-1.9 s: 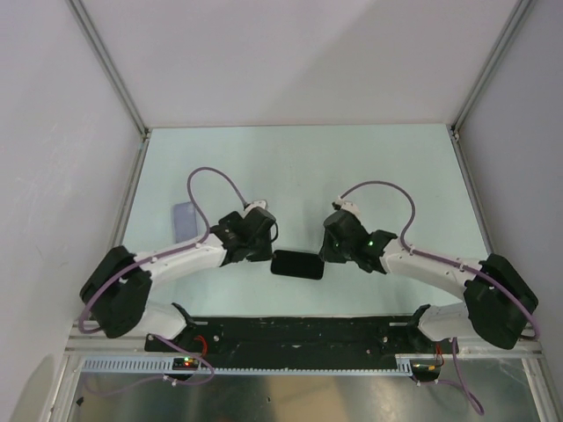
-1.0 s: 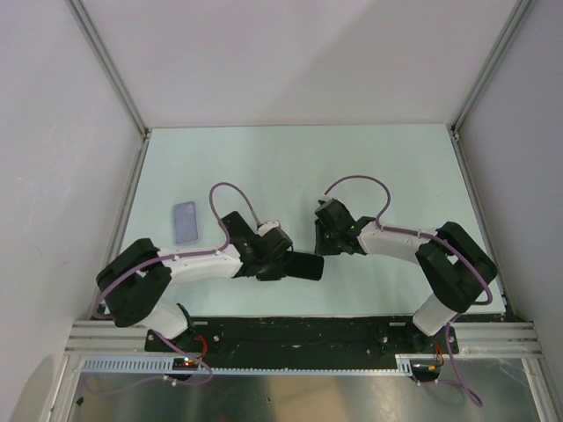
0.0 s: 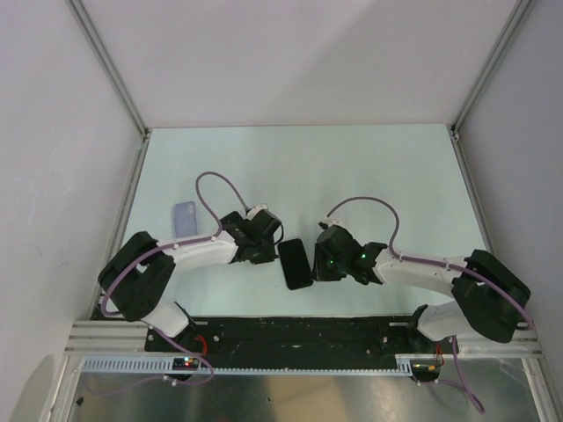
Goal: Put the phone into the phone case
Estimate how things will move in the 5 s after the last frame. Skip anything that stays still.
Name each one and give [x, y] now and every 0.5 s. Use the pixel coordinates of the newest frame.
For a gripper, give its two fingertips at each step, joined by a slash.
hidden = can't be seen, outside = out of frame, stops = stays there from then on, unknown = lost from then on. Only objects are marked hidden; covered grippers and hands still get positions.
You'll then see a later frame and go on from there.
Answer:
black phone in black case: [296, 264] [294, 264] [291, 265] [292, 266] [290, 266] [318, 234] [335, 218] stops
lavender phone case: [185, 222] [185, 222] [185, 222] [185, 222] [185, 222] [185, 222] [185, 222] [185, 222] [185, 222] [187, 227] [226, 238]
robot's left gripper: [272, 258]/[272, 258] [273, 259]/[273, 259] [272, 257]/[272, 257] [253, 242]/[254, 242] [247, 244]/[248, 244] [243, 245]/[244, 245] [242, 246]/[244, 246] [216, 233]/[235, 223] [190, 226]/[202, 217] [197, 228]/[198, 228] [250, 234]/[250, 234]
robot's right gripper: [311, 277]/[317, 276] [309, 279]/[312, 278] [306, 279]/[318, 276] [279, 267]/[304, 257] [277, 271]/[301, 258] [304, 237]/[326, 232] [324, 219]/[349, 212] [326, 213]/[354, 206] [278, 225]/[305, 215] [279, 232]/[305, 221] [311, 220]/[341, 214]

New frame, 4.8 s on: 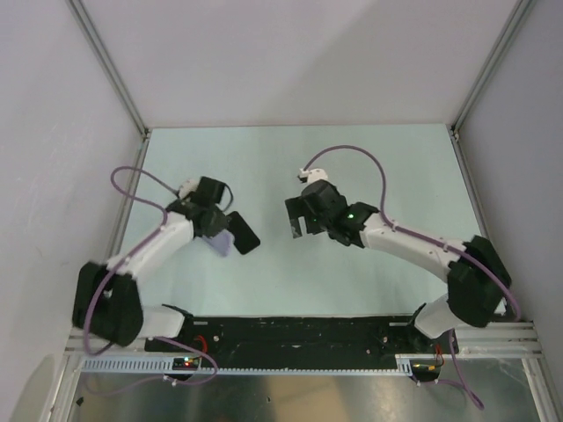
lavender phone case: [214, 236] [251, 244] [287, 252] [305, 256] stops
robot's left gripper: [222, 227]/[222, 227] [295, 251]/[295, 251] [314, 251]/[316, 249] [269, 246]/[291, 229] [201, 238]/[220, 216] [189, 242]/[208, 220] [191, 237]/[208, 215] [192, 246]/[208, 223] [204, 244]/[218, 222] [223, 230]/[234, 215] [239, 220]/[242, 216]
robot's right gripper: [294, 225]/[322, 216] [339, 225]/[370, 224] [343, 232]/[374, 232] [330, 233]/[360, 231] [246, 236]/[270, 222] [235, 245]/[257, 230] [235, 252]/[257, 236] [239, 252]/[257, 239] [245, 245]/[262, 236] stops

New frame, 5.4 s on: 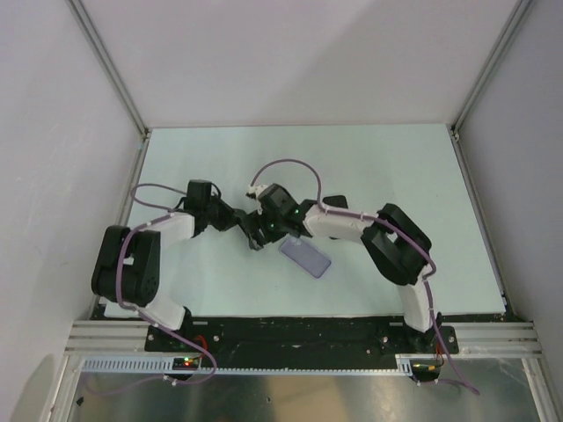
black phone: [247, 228] [243, 237] [240, 241] [241, 240] [246, 237] [283, 226] [344, 220] [345, 222] [329, 226] [309, 234] [291, 248]
lavender phone case: [305, 256] [305, 256] [305, 256] [305, 256] [305, 256] hidden [305, 256] [305, 256] [295, 256] [285, 258] [281, 259]
robot's left gripper: [242, 219]/[242, 218] [237, 230]/[238, 229] [236, 235]/[237, 234] [236, 234]/[237, 232] [233, 240]/[243, 222] [223, 208]/[239, 197] [270, 221]/[284, 222] [280, 238]/[291, 242] [280, 242]/[280, 242] [258, 255]/[258, 255] [250, 251]/[257, 251]
robot's right gripper: [251, 246]/[272, 234] [247, 256]/[263, 234] [243, 254]/[254, 237] [247, 252]/[253, 243] [253, 243]/[253, 242] [293, 218]/[294, 217] [351, 225]/[352, 225] [350, 225]/[351, 226] [343, 225]/[344, 225] [315, 236]/[316, 236] [300, 248]/[300, 248]

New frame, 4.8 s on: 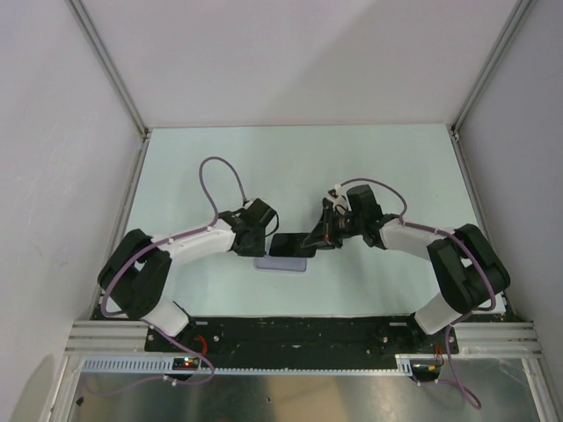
black phone: [293, 245] [288, 253] [285, 256] [283, 257] [280, 257] [280, 257] [286, 258] stops
robot's left gripper: [251, 253]/[259, 254] [248, 255]/[248, 255] [254, 257]/[254, 257] [254, 258]/[254, 258] [254, 258]/[254, 258] [254, 258]/[254, 258] [259, 256]/[259, 256] stops
robot's right gripper: [302, 245]/[303, 246] [296, 254]/[297, 254] [293, 257]/[294, 257] [291, 257]/[292, 258] [287, 257]/[288, 258] [288, 258]/[291, 259] [294, 258]/[302, 261] [300, 247]/[311, 250] [305, 250]/[318, 251] [307, 258]/[316, 259] [312, 262]/[314, 262]

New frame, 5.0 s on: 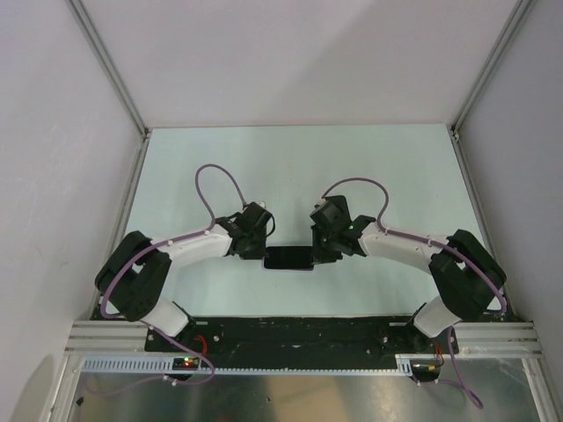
robot's left gripper: [262, 257]/[262, 257] [262, 257]/[262, 257] [262, 257]/[262, 257] [262, 257]/[262, 257] [262, 251]/[262, 251] [272, 273]/[272, 273] [272, 269]/[272, 269] [269, 253]/[269, 253] [266, 265]/[266, 265] [269, 268]/[269, 268] [269, 268]/[269, 268]
robot's right gripper: [312, 262]/[314, 262] [312, 264]/[314, 264] [311, 264]/[313, 264] [307, 267]/[308, 266] [311, 253]/[317, 252] [303, 237]/[309, 237] [304, 248]/[309, 247] [308, 264]/[314, 263] [297, 274]/[304, 273] stops

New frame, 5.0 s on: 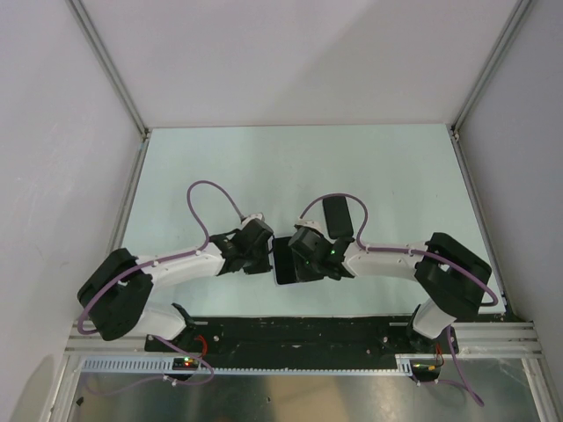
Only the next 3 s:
black phone: [287, 260] [286, 260] [285, 260] [291, 242] [301, 220] stops
lavender phone case: [287, 261] [286, 261] [285, 261] [291, 243] [301, 221] stops
robot's left gripper: [269, 268]/[269, 268] [255, 249]/[256, 249] [244, 242]/[246, 242] [243, 243]/[245, 242] [244, 243]/[246, 243] [231, 242]/[258, 234] [225, 224]/[253, 218]
robot's right gripper: [296, 278]/[303, 277] [282, 266]/[309, 262] [270, 267]/[297, 260] [287, 246]/[308, 242] [291, 226]/[315, 222] [288, 213]/[317, 209] [301, 212]/[331, 210]

